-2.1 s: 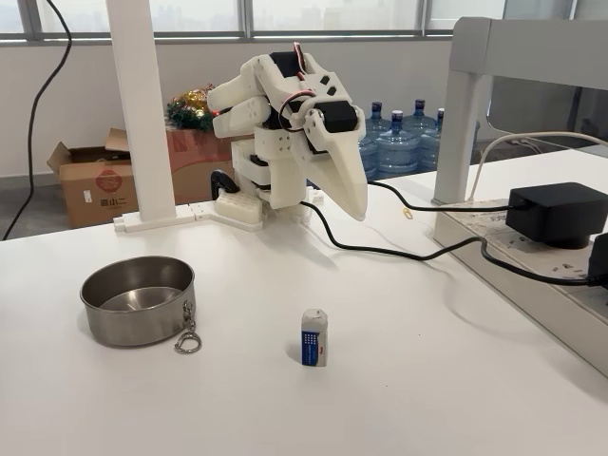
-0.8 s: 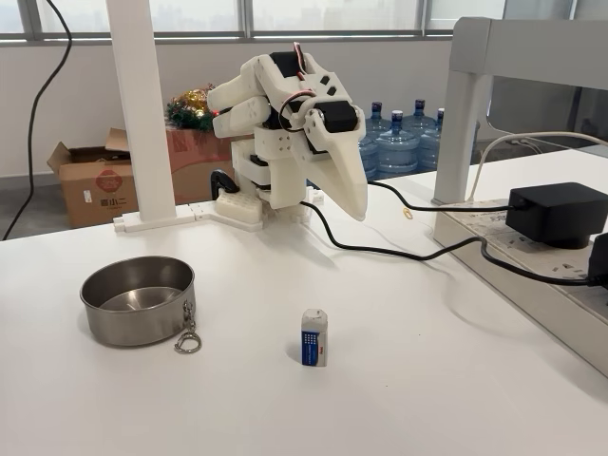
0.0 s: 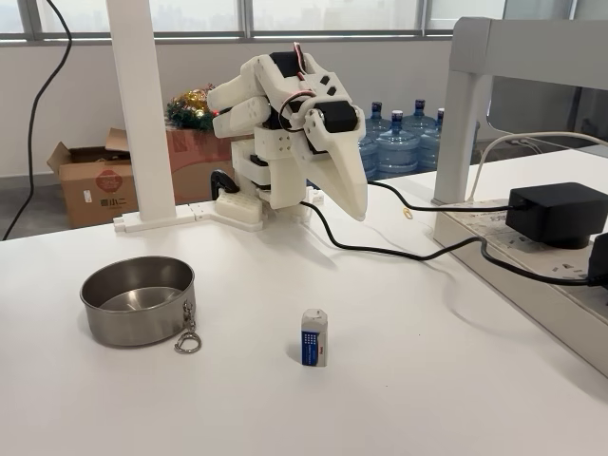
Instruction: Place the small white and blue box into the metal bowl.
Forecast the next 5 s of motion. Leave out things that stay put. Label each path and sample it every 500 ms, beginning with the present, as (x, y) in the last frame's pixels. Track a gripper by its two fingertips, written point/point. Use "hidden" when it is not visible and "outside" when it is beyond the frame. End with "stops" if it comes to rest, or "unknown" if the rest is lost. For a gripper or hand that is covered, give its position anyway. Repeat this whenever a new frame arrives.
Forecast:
gripper: (366, 221)/(366, 220) (366, 221)/(366, 220) (366, 220)/(366, 220) (378, 216)/(378, 216) (335, 248)/(334, 248) (306, 242)/(305, 242) (304, 245)/(303, 245) (302, 270)/(263, 270) (316, 292)/(271, 294) (334, 307)/(280, 313) (340, 326)/(283, 333)

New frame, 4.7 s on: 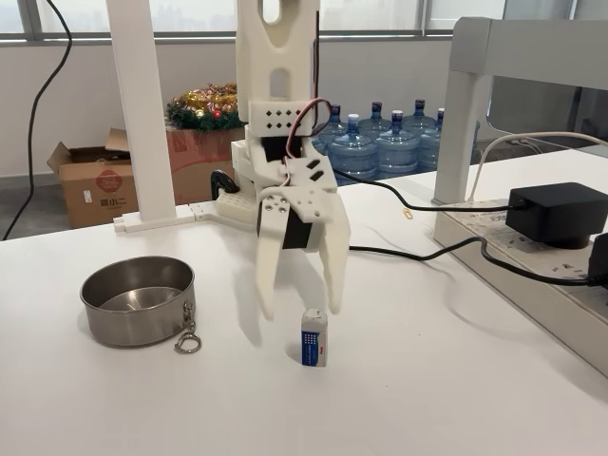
small white and blue box: (314, 338) (314, 338) (314, 338) (312, 338) (307, 338) (303, 334) (233, 266) (136, 232) (148, 278) (166, 293) (168, 294)
gripper: (336, 313)/(280, 319) (341, 334)/(285, 341) (345, 349)/(287, 357) (344, 349)/(301, 355) (326, 351)/(298, 354) (319, 351)/(301, 352) (271, 282)/(251, 282) (133, 231)/(118, 227) (105, 214)/(82, 207) (221, 193)/(220, 193) (408, 130)/(408, 129)

